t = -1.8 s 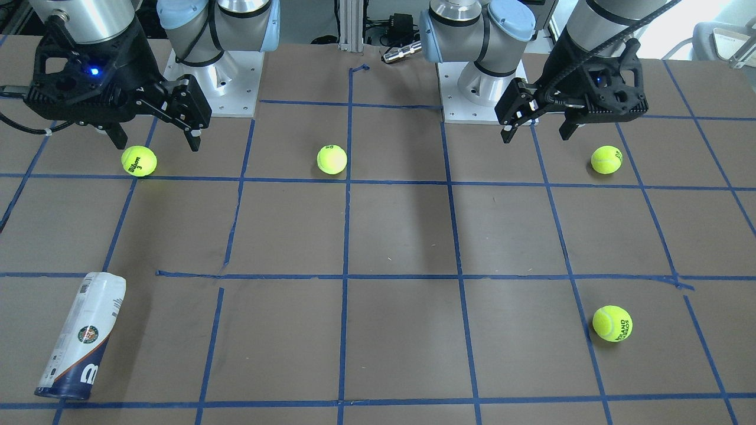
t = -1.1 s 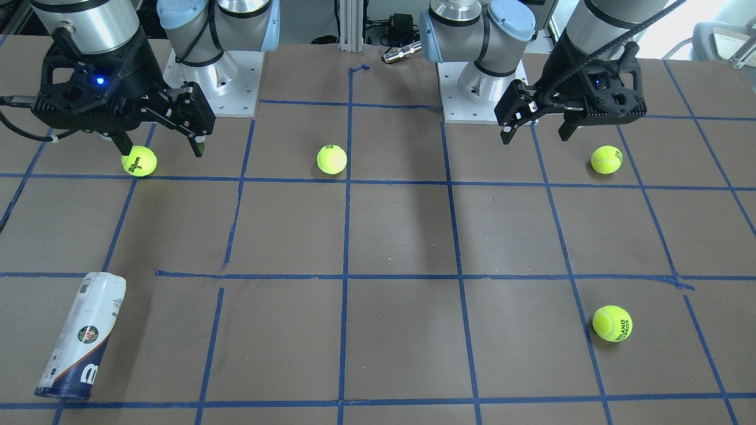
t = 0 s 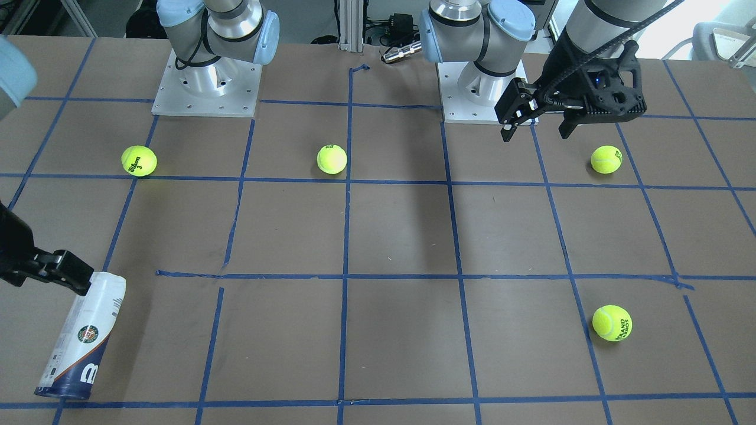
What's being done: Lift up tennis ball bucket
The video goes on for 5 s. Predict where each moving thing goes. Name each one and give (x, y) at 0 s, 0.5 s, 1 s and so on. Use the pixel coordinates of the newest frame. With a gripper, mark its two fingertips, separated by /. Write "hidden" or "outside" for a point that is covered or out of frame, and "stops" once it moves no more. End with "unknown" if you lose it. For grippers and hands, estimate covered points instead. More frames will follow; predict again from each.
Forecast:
white and blue tennis ball can: (83, 335) (83, 335) (83, 335) (83, 335) (83, 335) (83, 335) (83, 335) (81, 336) (79, 337) (93, 336) (162, 330)
robot's right gripper: (84, 287)/(25, 279) (91, 338)/(38, 332) (105, 341)/(57, 338) (110, 345)/(63, 342) (112, 345)/(65, 342) (113, 345)/(66, 343) (115, 345)/(68, 343) (113, 346)/(70, 343) (109, 347)/(72, 345) (106, 348)/(67, 347) (160, 336)/(117, 342)

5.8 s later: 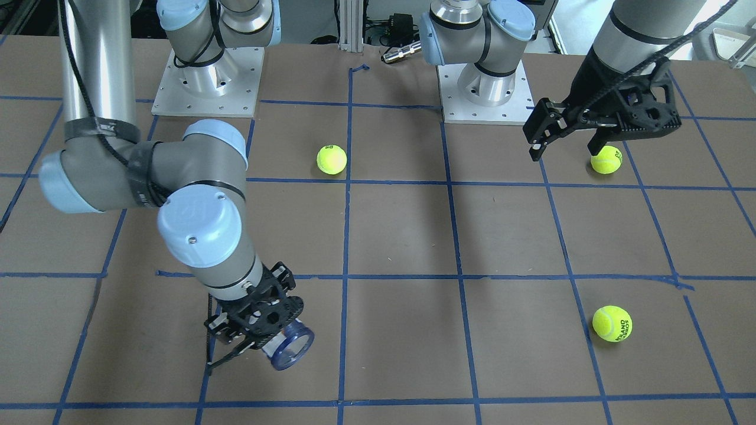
white and blue tennis ball can: (267, 321) (314, 302) (362, 282) (382, 276) (395, 273) stops
robot's left gripper: (589, 153)/(535, 158) (622, 155)/(569, 159) (625, 154)/(572, 158) (624, 154)/(571, 158) (623, 155)/(570, 158) (621, 156)/(568, 159) (620, 156)/(567, 159) (620, 156)/(567, 159) (615, 160)/(563, 163) (570, 198)/(525, 195) (526, 238)/(488, 232)
robot's right gripper: (280, 306)/(250, 331) (341, 289)/(324, 320) (379, 272)/(376, 303) (396, 263)/(402, 289) (399, 264)/(404, 290) (402, 261)/(407, 294) (407, 258)/(413, 294) (405, 242)/(410, 280) (377, 229)/(374, 272) (312, 209)/(292, 256) (257, 184)/(216, 227)

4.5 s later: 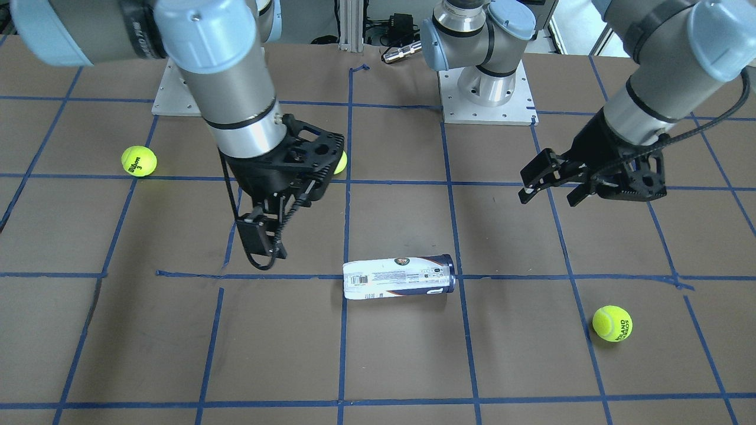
white and blue tennis ball can: (399, 277) (399, 277) (399, 277) (399, 277) (399, 277) (396, 276) (390, 279) (411, 290) (442, 304) (454, 312) (449, 312)
robot's left gripper: (568, 200)/(523, 197) (525, 239)/(487, 233) (501, 264)/(468, 257) (471, 275)/(441, 266) (454, 267)/(426, 258) (437, 264)/(409, 255) (424, 264)/(413, 261) (436, 279)/(428, 278) (456, 286)/(456, 286) (461, 287)/(461, 287) (448, 281)/(448, 281)
robot's right gripper: (309, 208)/(287, 255) (256, 182)/(214, 226) (230, 162)/(170, 194) (216, 146)/(148, 165) (214, 139)/(146, 151) (204, 133)/(137, 138) stops

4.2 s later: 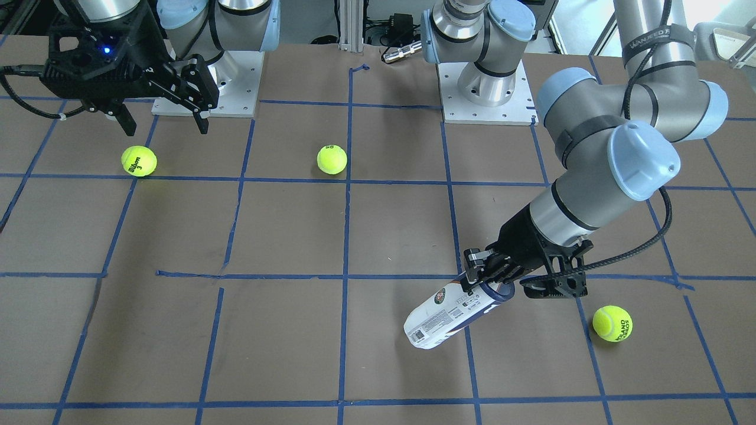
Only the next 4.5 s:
white and blue tennis ball can: (457, 312) (452, 312) (446, 312) stops
robot's left gripper: (463, 288)/(463, 288) (457, 284)/(457, 284) (442, 282)/(442, 282) (432, 285)/(428, 285) (450, 280)/(399, 273) (479, 252)/(420, 245) (560, 216)/(499, 213) (591, 182)/(533, 181) (583, 165)/(527, 165) (582, 164)/(526, 164)

